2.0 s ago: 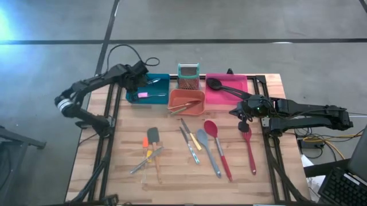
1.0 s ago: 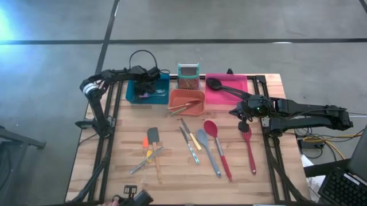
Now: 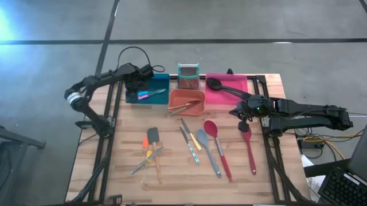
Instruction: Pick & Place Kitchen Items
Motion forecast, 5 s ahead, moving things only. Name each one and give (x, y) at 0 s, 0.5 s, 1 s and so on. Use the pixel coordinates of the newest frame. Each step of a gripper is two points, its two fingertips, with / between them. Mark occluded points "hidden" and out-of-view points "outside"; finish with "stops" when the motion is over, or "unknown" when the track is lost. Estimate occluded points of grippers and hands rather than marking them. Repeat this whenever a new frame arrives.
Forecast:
robot's left gripper: (130, 86)/(130, 92) (136, 92)/(137, 98) (164, 97)/(166, 103) (156, 94)/(158, 99) (150, 101)/(152, 105) (148, 104)/(149, 109) (150, 109)/(151, 114) (150, 113)/(151, 117) (148, 117)/(149, 121) stops
robot's right gripper: (229, 113)/(229, 113) (229, 113)/(229, 113) (228, 112)/(228, 112) (222, 99)/(222, 99) (221, 115)/(221, 115) (230, 125)/(230, 125) (243, 138)/(243, 138) (250, 148)/(254, 147) (249, 147)/(256, 145) (243, 143)/(250, 143) (243, 144)/(248, 143)

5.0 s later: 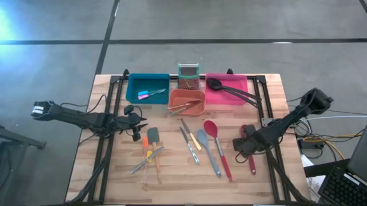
red slotted spoon: (248, 146) (248, 143) (240, 118) (239, 96) (240, 84) (235, 88) (230, 88) stops
robot's right gripper: (243, 144)/(248, 143) (246, 143)/(247, 143) (231, 123)/(232, 123) (238, 91)/(239, 90) (236, 83)/(236, 83) (232, 87)/(233, 86) (226, 89)/(226, 89) (226, 89)/(226, 88) (225, 90)/(227, 87) (224, 83)/(226, 80) (223, 93)/(223, 93)

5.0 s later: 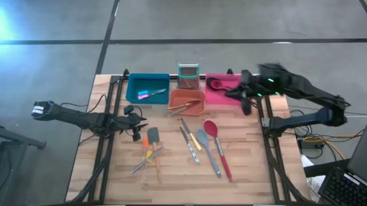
robot's left gripper: (146, 119)/(147, 123) (146, 119)/(147, 123) (147, 118)/(148, 123) (150, 122)/(150, 127) (152, 110)/(152, 114) (149, 119)/(148, 123) (147, 144)/(147, 146) (149, 154)/(150, 157) (145, 153)/(147, 159) (148, 157)/(149, 163) (151, 155)/(152, 161)
robot's right gripper: (224, 95)/(225, 94) (244, 103)/(244, 103) (253, 110)/(253, 110) stops

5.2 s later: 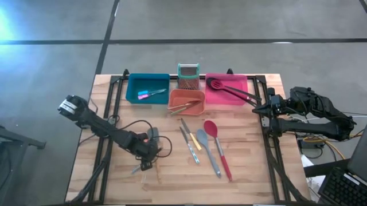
silver table knife: (147, 160) (147, 160) (147, 156) (146, 146) (160, 122) (173, 98) (177, 101) (181, 104) (185, 105) stops
robot's left gripper: (151, 153)/(152, 159) (152, 154)/(153, 158) (150, 157)/(150, 158) (153, 143)/(153, 143) (169, 99)/(169, 99) (179, 96)/(179, 96) (180, 98)/(180, 99) (183, 102)/(183, 102) (182, 102)/(183, 105) (185, 96)/(186, 99) (177, 89)/(178, 93)

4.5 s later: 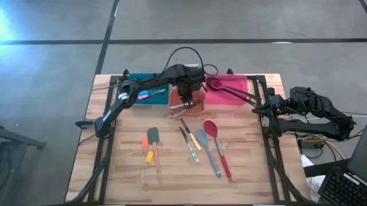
robot's left gripper: (185, 96)/(186, 99) (177, 89)/(178, 93) (169, 90)/(170, 93) (166, 109)/(167, 113) (164, 122)/(166, 126) (154, 125)/(155, 127) (146, 131)/(147, 132) (139, 143)/(141, 144) (133, 145)/(139, 147) (141, 147)/(146, 152) (147, 158)/(152, 163)

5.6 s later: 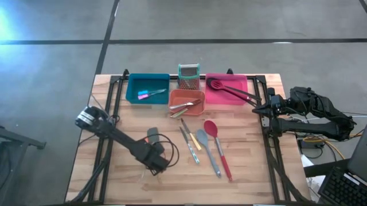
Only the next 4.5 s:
yellow silicone brush: (147, 163) (147, 158) (146, 156) (146, 154) hidden hidden hidden (185, 95) stops
robot's left gripper: (149, 156)/(153, 162) (146, 156)/(150, 162) (146, 155)/(150, 161) (147, 157)/(148, 158) (153, 142)/(154, 142) (159, 105)/(160, 106) (180, 95)/(181, 96) (187, 86)/(187, 87) stops
robot's right gripper: (251, 112)/(251, 112) (251, 112)/(251, 112) (251, 112)/(251, 112) (251, 112)/(251, 112) (251, 112)/(251, 112) (251, 112)/(251, 112) (251, 110)/(251, 109) (237, 89)/(237, 89) (204, 106)/(204, 106) (195, 113)/(194, 111)

